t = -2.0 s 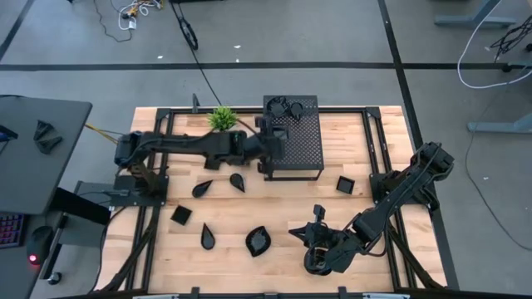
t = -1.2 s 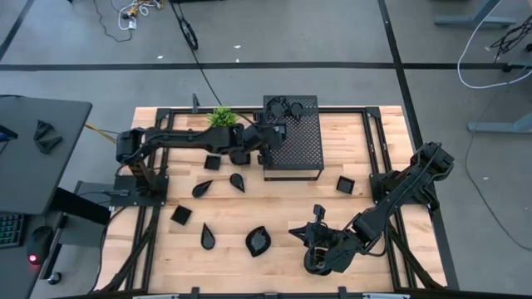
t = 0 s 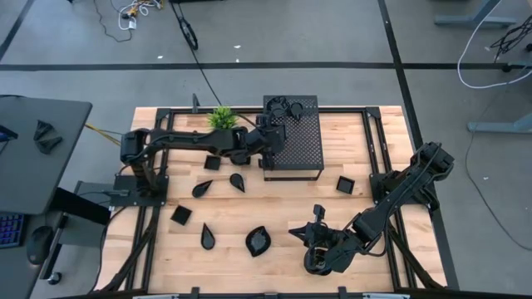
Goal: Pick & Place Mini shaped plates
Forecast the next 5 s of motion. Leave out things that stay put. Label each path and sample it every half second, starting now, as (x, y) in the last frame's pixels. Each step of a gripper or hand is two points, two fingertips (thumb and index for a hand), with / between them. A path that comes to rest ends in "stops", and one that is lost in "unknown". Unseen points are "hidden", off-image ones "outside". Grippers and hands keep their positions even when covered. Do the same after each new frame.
black teardrop mini plate: (201, 189) (201, 189) hidden (201, 189) (201, 189) (201, 189) (201, 188) (204, 189) (211, 195) (237, 213) (249, 238)
robot's left gripper: (278, 136)/(278, 143) (263, 155)/(264, 167) (213, 201)/(214, 208) (180, 211)/(182, 218) (192, 205)/(198, 216) (202, 189)/(208, 196) (203, 184)/(207, 188) (205, 188)/(205, 188) (213, 197)/(213, 197) (239, 213)/(239, 214) (250, 246)/(250, 246)
robot's right gripper: (289, 232)/(289, 232) (289, 232)/(289, 231) (287, 230)/(288, 230) (286, 228)/(286, 227) (284, 224)/(284, 223) (284, 224)/(284, 223) (284, 224)/(284, 223) (284, 224)/(284, 223) (284, 224)/(284, 223) (284, 225)/(284, 225) (280, 240)/(280, 238)

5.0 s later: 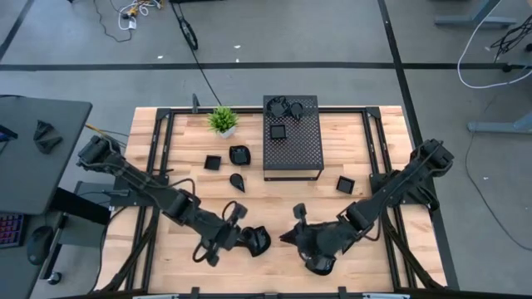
black teardrop mini plate: (249, 238) (254, 239) (256, 235) (257, 232) (258, 230) (258, 231) (258, 233) (258, 235) (258, 236) (259, 236) (263, 235)
robot's left gripper: (250, 246)/(250, 246) (252, 245)/(252, 245) (254, 242)/(254, 243) (257, 241)/(256, 241) (258, 238)/(257, 239) (258, 237)/(257, 238) (262, 235)/(256, 242) (265, 238)/(257, 247) (265, 238)/(256, 248) (263, 243)/(254, 252) (267, 242)/(259, 251)
robot's right gripper: (280, 240)/(280, 238) (272, 248)/(268, 240) (265, 247)/(260, 241) (264, 244)/(260, 241) (262, 239)/(259, 236) (261, 237)/(260, 235) (261, 237)/(260, 235) (261, 241)/(260, 240) (261, 241)/(259, 240) (261, 246)/(260, 244) (263, 250)/(262, 248)

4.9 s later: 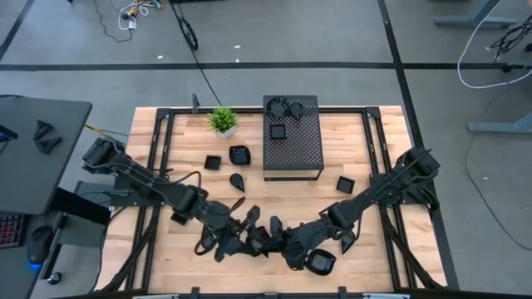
black teardrop mini plate: (261, 237) (271, 230) (289, 182) (297, 135) (296, 114) stops
human hand: outside outside outside outside (354, 297)/(362, 294) (344, 297)/(338, 294) (346, 297)/(341, 293) (349, 297)/(342, 290) outside outside outside
robot's left gripper: (266, 245)/(258, 254) (258, 208)/(253, 220) (255, 205)/(253, 217) (257, 204)/(255, 215) (260, 197)/(259, 208) stops
robot's right gripper: (263, 251)/(262, 250) (272, 237)/(271, 235) (289, 189)/(288, 188) (296, 136)/(295, 134) (299, 121)/(297, 116) (301, 115)/(299, 110) (300, 117)/(299, 111) (300, 120)/(299, 109) (299, 128)/(298, 117) (300, 129)/(299, 122) (295, 118)/(295, 116)

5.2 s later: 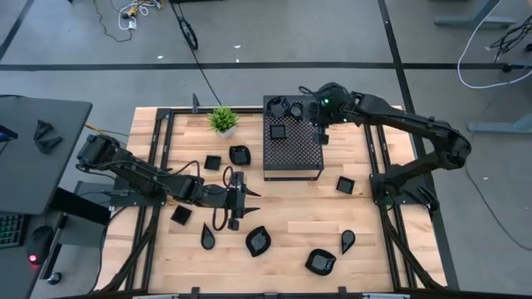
robot's right gripper: (308, 119)/(308, 119) (298, 119)/(298, 118) (302, 116)/(302, 116) (293, 118)/(293, 118) (291, 113)/(291, 113) (295, 110)/(295, 110) (293, 110)/(294, 110) (291, 108)/(291, 108) (295, 106)/(295, 106) (298, 115)/(298, 115) (297, 112)/(297, 112)

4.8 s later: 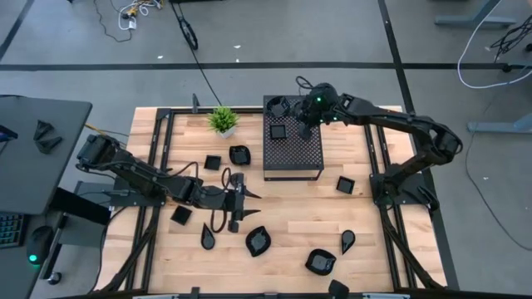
black leaf-shaped mini plate: (320, 262) (320, 262) (320, 262) (320, 262) (320, 262) (320, 262) (318, 262) (303, 252) (294, 240) (285, 228) (277, 216)
robot's left gripper: (261, 198)/(260, 210) (260, 196)/(259, 208) (252, 213)/(251, 225) (247, 220)/(246, 232) (248, 215)/(248, 228) (249, 213)/(248, 226) (249, 213)/(249, 226) (251, 216)/(250, 229) (259, 238)/(253, 249) (263, 230)/(255, 237) (268, 219)/(263, 224)
robot's right gripper: (297, 118)/(297, 118) (293, 126)/(293, 125) (289, 207)/(289, 207) (308, 277)/(307, 276) (322, 287)/(321, 274) (323, 279)/(321, 268) (321, 272)/(321, 272) (307, 263)/(307, 263) (289, 231)/(289, 230) (285, 225)/(285, 224) (285, 226)/(284, 225)

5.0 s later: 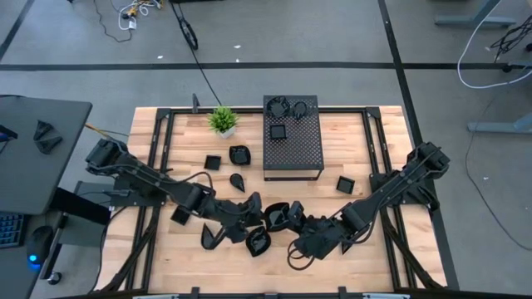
black leaf-shaped mini plate: (277, 216) (275, 181) (279, 121) (279, 107) stops
human hand: outside outside outside (331, 297)/(316, 287) (331, 297)/(315, 281) (331, 295)/(316, 277) (332, 293)/(316, 273) (332, 293)/(318, 273) (337, 296)/(323, 280) (343, 296)/(335, 284) (346, 297)/(339, 286)
robot's left gripper: (268, 219)/(263, 224) (242, 199)/(239, 209) (234, 183)/(234, 190) (240, 175)/(240, 182) stops
robot's right gripper: (285, 226)/(284, 225) (279, 189)/(279, 189) (284, 126)/(283, 126) (285, 116)/(285, 115) (285, 115)/(284, 114) (285, 114)/(284, 112) (285, 112)/(283, 107) (286, 113)/(284, 106) (287, 115)/(286, 105) (288, 109)/(288, 108) (289, 108)/(289, 108)

